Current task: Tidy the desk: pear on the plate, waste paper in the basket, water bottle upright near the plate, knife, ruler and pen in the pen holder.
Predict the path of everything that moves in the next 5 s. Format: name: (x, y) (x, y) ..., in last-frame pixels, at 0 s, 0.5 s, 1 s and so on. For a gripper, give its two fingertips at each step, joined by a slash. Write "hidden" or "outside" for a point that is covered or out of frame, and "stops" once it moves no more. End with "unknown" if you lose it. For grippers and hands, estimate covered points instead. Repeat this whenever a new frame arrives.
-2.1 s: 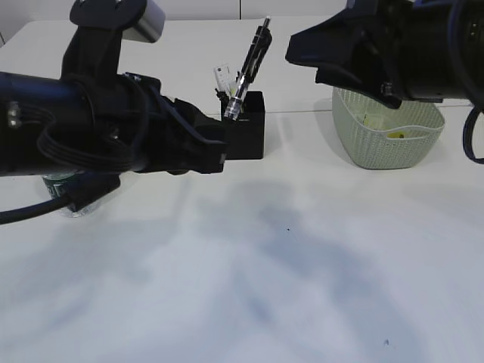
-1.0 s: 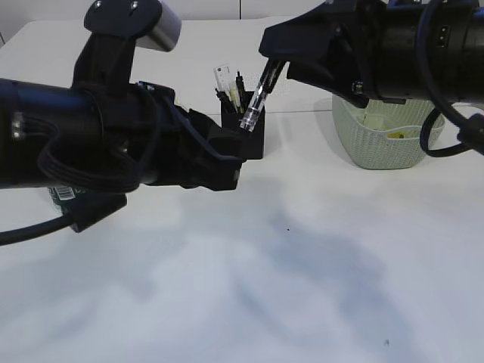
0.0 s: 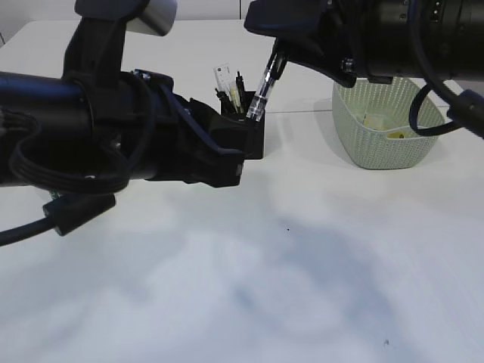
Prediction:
black and clear pen: (267, 82) (266, 77) (263, 67) (263, 65) (263, 62) stops
robot's left gripper: (247, 140)/(253, 142) (247, 134)/(252, 136) (247, 123)/(252, 125) (246, 122)/(252, 123) (246, 118)/(251, 120) (246, 117)/(251, 118) (246, 116)/(251, 118) stops
robot's right gripper: (246, 23)/(270, 49) (241, 34)/(265, 58) (241, 34)/(266, 58) (246, 40)/(261, 53) (246, 40)/(260, 53) (248, 42)/(257, 51) stops

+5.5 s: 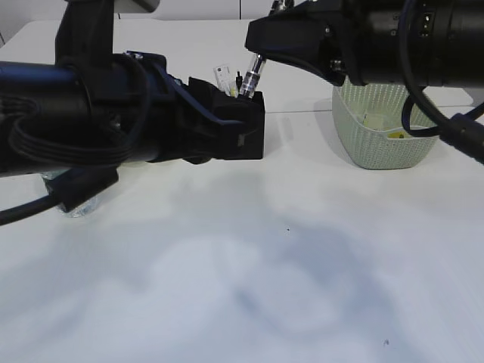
black and clear pen: (259, 61) (259, 61) (259, 62) (270, 63) (272, 78) (277, 79) (279, 67) (277, 72) (287, 90) (318, 128) (352, 170)
robot's left gripper: (240, 115)/(257, 118) (236, 114)/(262, 120) (228, 113)/(271, 122) (227, 112)/(272, 123) (224, 120)/(268, 138) (211, 122)/(251, 145) (138, 124)/(172, 147) (35, 131)/(74, 142) outside/(4, 120) outside outside
robot's right gripper: (246, 43)/(254, 49) (246, 44)/(254, 50) (246, 44)/(254, 50) (254, 47)/(264, 50) (258, 64)/(268, 65) (259, 70)/(269, 69) (263, 52)/(272, 50) (260, 61)/(269, 58) (267, 81)/(276, 76) (277, 91)/(286, 86) (300, 164)/(308, 159)

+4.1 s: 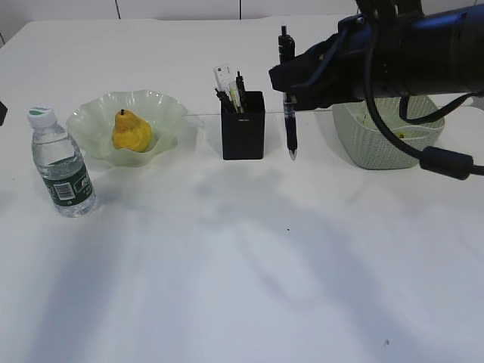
black and clear pen: (289, 93) (323, 135) (358, 177) (358, 149) (327, 62) (304, 46) (280, 30) (258, 25) (253, 47) (251, 67) (250, 79)
robot's right gripper: (271, 84)/(280, 79) (278, 94)/(287, 89) (313, 182)/(322, 177) (340, 105)/(350, 100) (312, 57)/(322, 52) (288, 32)/(298, 28) (265, 15)/(274, 12) (249, 15)/(258, 13) (245, 37)/(253, 35) (243, 58)/(251, 55) (243, 69)/(251, 67)

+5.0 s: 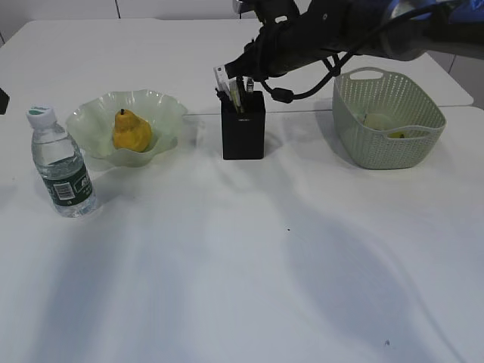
black and clear pen: (250, 79) (250, 81) (258, 108) (259, 114) (259, 114) (257, 117) (256, 120) stops
robot's right gripper: (243, 70)/(251, 67) (243, 73)/(250, 70) (242, 73)/(251, 70) (237, 54)/(247, 50) (243, 72)/(253, 67) (288, 50)/(300, 45) (290, 46)/(303, 42) outside outside outside outside

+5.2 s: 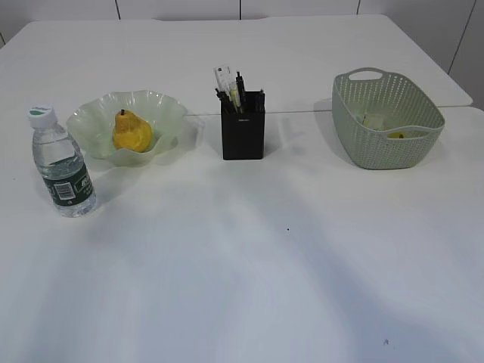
robot's right gripper: outside outside outside outside outside outside (365, 20)/(384, 16) (411, 47)/(430, 42) outside outside outside

